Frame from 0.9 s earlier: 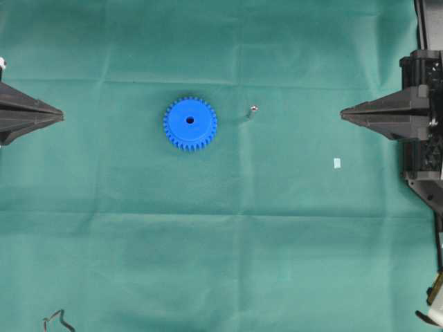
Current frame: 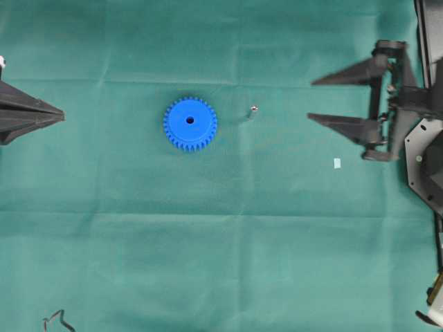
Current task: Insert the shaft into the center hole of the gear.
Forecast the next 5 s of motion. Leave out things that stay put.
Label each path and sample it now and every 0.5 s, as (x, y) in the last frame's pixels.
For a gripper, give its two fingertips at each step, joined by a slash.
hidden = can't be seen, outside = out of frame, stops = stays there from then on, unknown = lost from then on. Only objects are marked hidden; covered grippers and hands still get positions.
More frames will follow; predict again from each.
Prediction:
small metal shaft: (253, 111) (253, 111) (253, 111) (253, 111) (253, 109) (252, 103) (245, 102) (218, 104) (191, 107) (187, 109) (188, 110)
robot's right gripper: (313, 120)/(317, 76) (266, 113)/(275, 73) (251, 118)/(262, 82) (249, 116)/(257, 93) (252, 111)/(254, 104) (255, 105)/(257, 97) (247, 102)/(249, 95) (197, 108)/(199, 100) (186, 110)/(187, 102) (186, 116)/(188, 108) (190, 114)/(191, 106)

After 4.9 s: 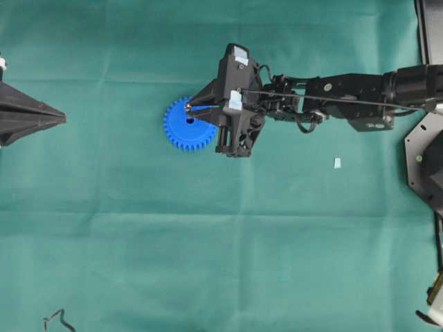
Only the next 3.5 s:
robot's right gripper: (189, 114)/(191, 106) (189, 120)/(191, 112) (188, 118)/(190, 111) (189, 120)/(190, 112) (186, 124)/(188, 116) (186, 130)/(191, 110) (188, 138)/(197, 99) (202, 120)/(211, 76)

